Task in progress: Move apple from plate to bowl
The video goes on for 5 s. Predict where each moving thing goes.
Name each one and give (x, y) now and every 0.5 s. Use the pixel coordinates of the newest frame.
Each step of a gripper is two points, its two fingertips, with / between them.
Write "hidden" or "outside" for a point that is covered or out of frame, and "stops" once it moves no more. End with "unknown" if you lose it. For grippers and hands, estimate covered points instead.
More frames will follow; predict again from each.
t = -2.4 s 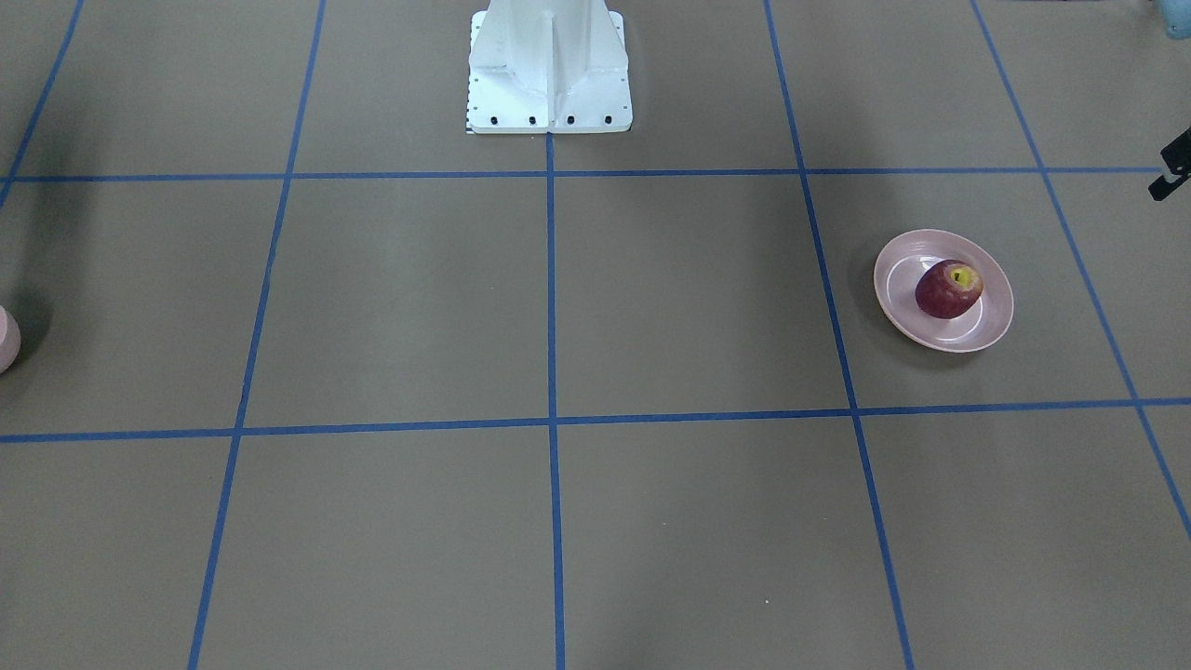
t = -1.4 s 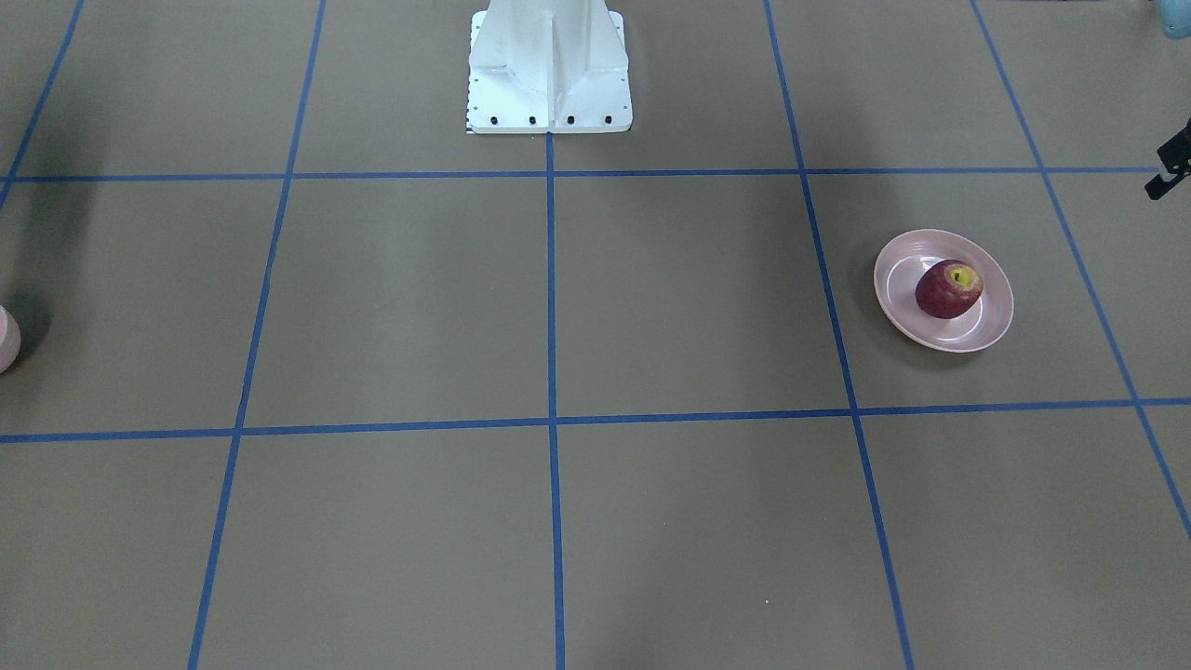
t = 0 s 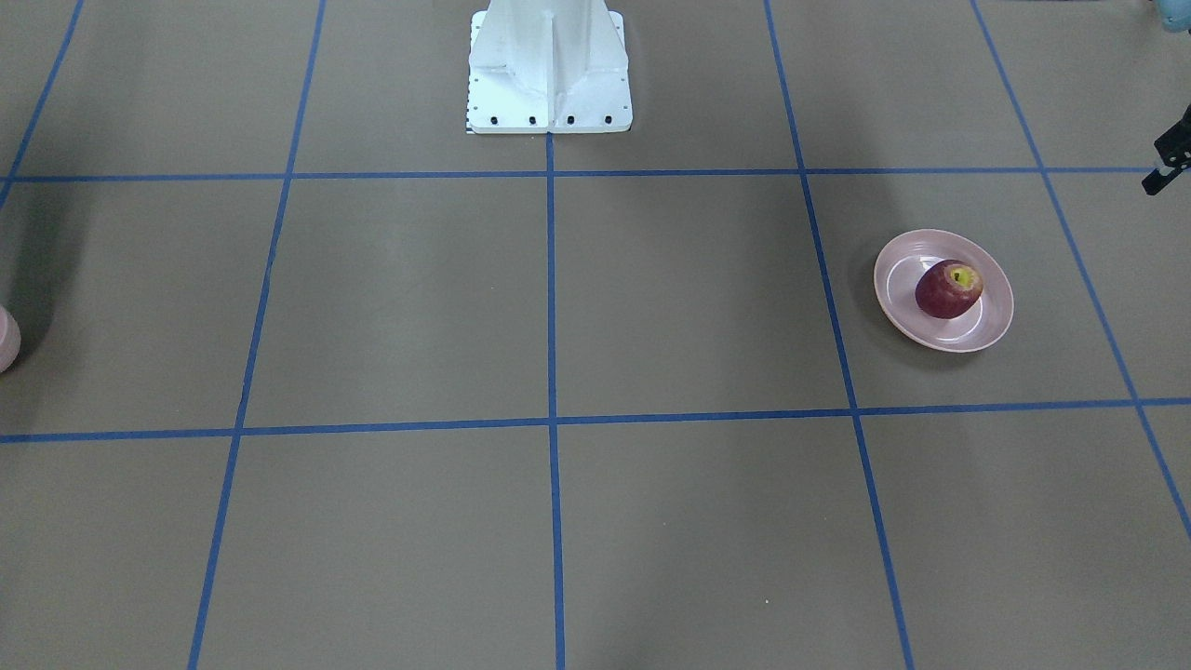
small pink bowl: (0, 339) (0, 339) (0, 339) (0, 338) (0, 336) (0, 334) (5, 332) (22, 327) (110, 314) (240, 295) (369, 277)
robot's left gripper: outside/(1149, 192) outside/(1149, 192) outside/(1149, 192) outside/(1149, 192) outside/(1149, 192) outside/(1148, 191) outside/(1148, 186) outside/(1147, 184) outside/(1147, 182) outside/(1143, 172) (1139, 223)/(1064, 209)
robot's right gripper: outside outside outside outside outside outside outside outside (6, 319)/(3, 320) (155, 312)/(152, 313) (328, 293)/(326, 294)

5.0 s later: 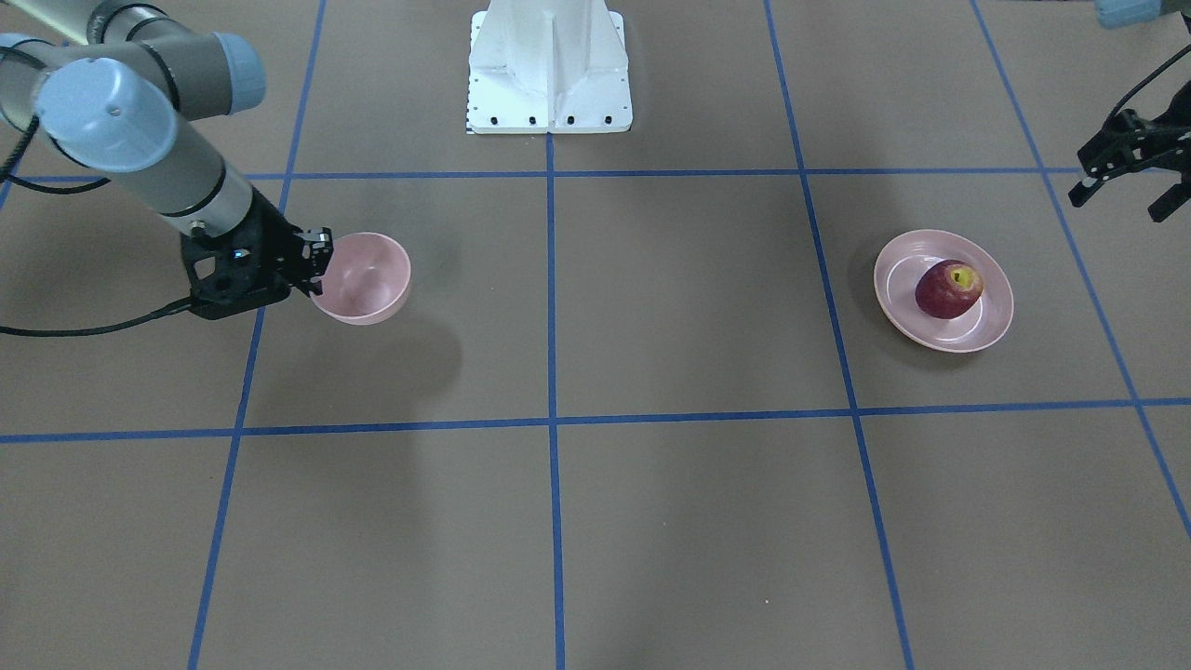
small pink bowl: (361, 277) (466, 274) (523, 299) (538, 315) (540, 326) (541, 335) stops
red apple: (949, 289) (949, 289) (949, 289) (949, 289) (949, 289) (949, 289) (949, 289) (951, 289) (948, 290) (862, 289) (776, 288)
robot's left gripper: (1147, 218)/(1073, 204) (1075, 261)/(1004, 251) (1058, 267)/(990, 258) (1032, 268)/(966, 257) (1016, 271)/(951, 261) (1000, 280)/(938, 269) (996, 282)/(934, 273) (992, 285)/(930, 277) (986, 287)/(928, 279) (964, 284)/(915, 275) (873, 275)/(822, 268)
robot's right gripper: (316, 295)/(313, 296) (432, 288)/(429, 288) (490, 315)/(487, 315) (498, 334)/(495, 335) (501, 342)/(498, 343) (507, 341)/(499, 342) (528, 313)/(478, 320) (488, 290)/(415, 302) (437, 295)/(363, 306) (329, 303)/(252, 318) (197, 307)/(118, 326)

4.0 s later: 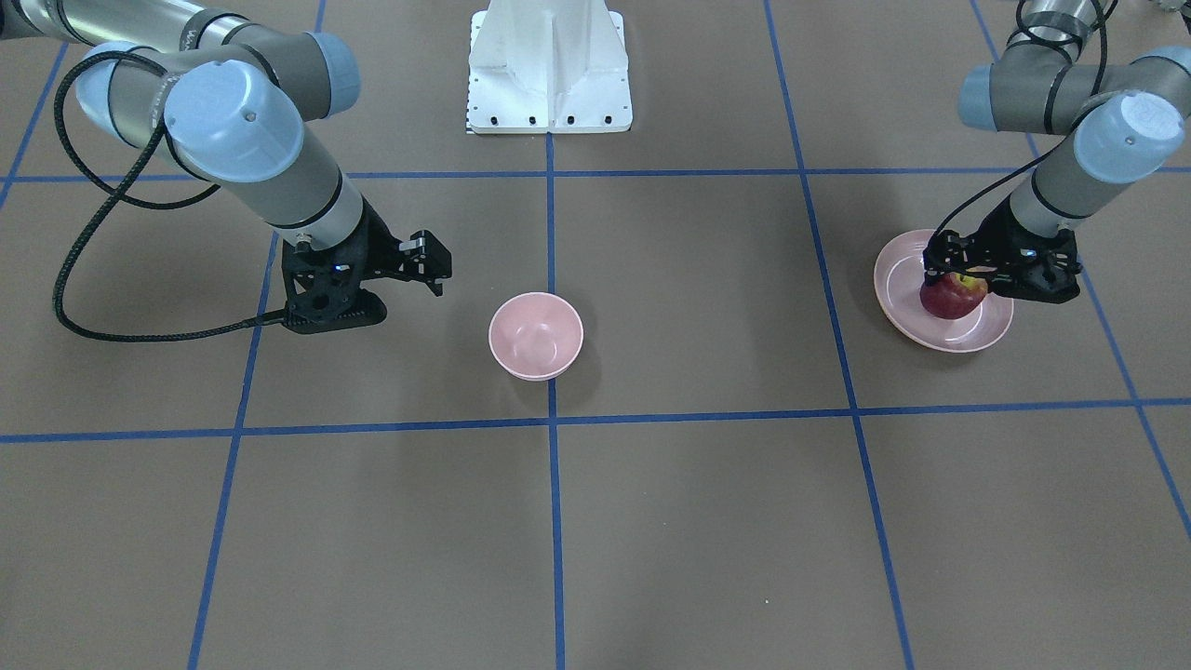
red apple: (953, 290) (867, 289) (781, 288) (687, 293) (560, 329) (544, 328) (540, 330) stops
robot's left gripper: (987, 287)/(928, 279) (966, 285)/(917, 277) (882, 275)/(831, 267) (718, 279)/(663, 278) (592, 311)/(536, 318) (568, 310)/(514, 318) (568, 312)/(515, 320) (577, 310)/(512, 320) (690, 293)/(626, 294) (944, 304)/(873, 293) (1166, 318)/(1088, 300)
robot's right gripper: (441, 294)/(367, 306) (336, 303)/(260, 317) (205, 308)/(126, 326) (70, 298)/outside (18, 290)/outside (17, 290)/outside (16, 290)/outside (17, 290)/outside (17, 291)/outside outside outside

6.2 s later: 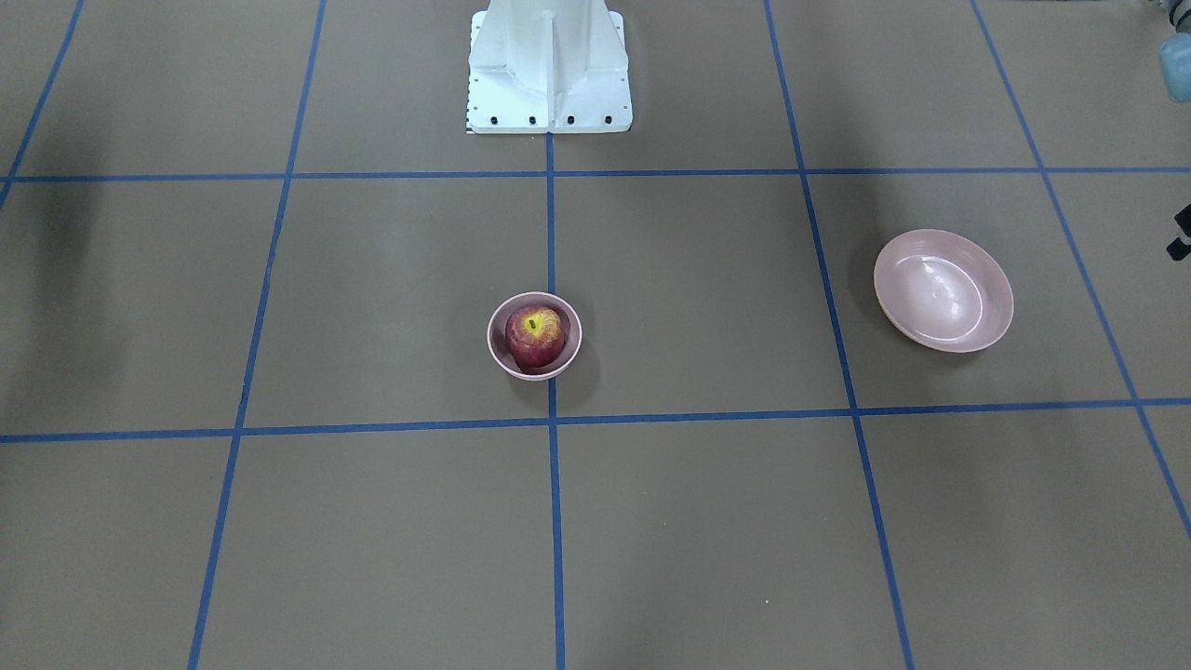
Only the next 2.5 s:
robot's left gripper: outside/(1175, 257) outside/(1165, 228) outside/(1150, 227) outside/(1133, 218) stops

